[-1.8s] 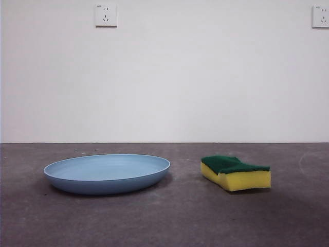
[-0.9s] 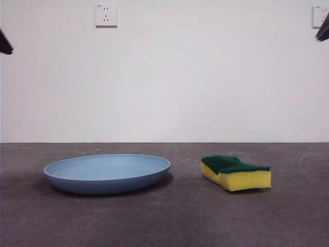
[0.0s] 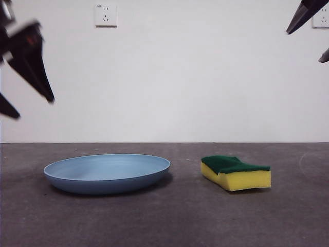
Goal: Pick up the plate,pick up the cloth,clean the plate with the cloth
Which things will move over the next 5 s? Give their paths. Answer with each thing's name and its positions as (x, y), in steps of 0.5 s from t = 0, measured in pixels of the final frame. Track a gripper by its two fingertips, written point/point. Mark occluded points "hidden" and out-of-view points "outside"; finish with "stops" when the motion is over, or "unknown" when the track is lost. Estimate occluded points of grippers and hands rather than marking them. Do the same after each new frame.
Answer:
blue plate: (107, 174) (107, 174) (107, 174) (109, 173) (107, 150) (92, 97) (79, 59) (86, 90) (135, 146) (167, 137) (170, 136)
green and yellow sponge: (236, 173) (236, 173) (236, 173) (236, 173) (236, 173) (236, 173) (235, 174) (224, 155) (184, 97) (150, 134) (195, 122)
left gripper: (17, 116)/(52, 100) (33, 149)/(66, 137) (44, 171)/(72, 162) (56, 171)/(68, 169) (59, 137)/(64, 137) (41, 86)/(45, 86) (25, 49)/(29, 48) (34, 75)/(38, 75) (83, 126)/(88, 126) (111, 118)/(116, 118) (112, 118)/(116, 119)
right gripper: (288, 33)/(320, 61) (288, 33)/(320, 61) (288, 33)/(320, 61) (287, 34)/(318, 61) (272, 49)/(305, 69) (246, 114)/(276, 122) (227, 167)/(250, 165) (224, 149)/(232, 149) (186, 91)/(195, 92) (151, 128)/(159, 128) (194, 119)/(202, 118)

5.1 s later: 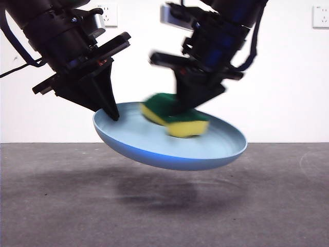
blue plate: (170, 136) (172, 132) (175, 124) (115, 145) (103, 169) (104, 172) stops
green and yellow sponge: (174, 116) (229, 142) (168, 121) (200, 70) (253, 15) (225, 83) (232, 157) (236, 171) stops
left gripper: (112, 118)/(116, 119) (117, 111)/(121, 111) (116, 111)/(121, 111) (69, 125)/(73, 126) (52, 156)/(68, 158) (46, 110)/(80, 108) (32, 34)/(43, 31) (28, 16)/(32, 13) outside outside (29, 36)/(32, 32)
right gripper: (175, 112)/(184, 112) (225, 140)/(234, 138) (171, 114)/(179, 114) (202, 63)/(211, 63) outside (216, 101)/(225, 100) (224, 149)/(249, 149) (239, 118)/(271, 122) outside outside (311, 17)/(314, 21)

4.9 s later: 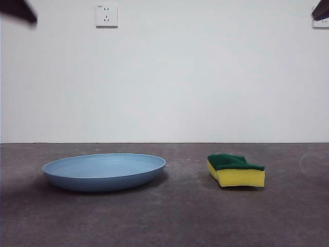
left gripper: (33, 25)/(36, 21) (13, 81)/(17, 76) (14, 57)/(18, 53) outside outside outside outside outside outside outside outside
right gripper: (312, 15)/(315, 20) (309, 23)/(312, 28) (308, 25)/(311, 30) (308, 25)/(311, 30) (308, 25)/(311, 30) (308, 25)/(311, 30) (308, 25)/(311, 30) (309, 25)/(312, 30) outside outside outside

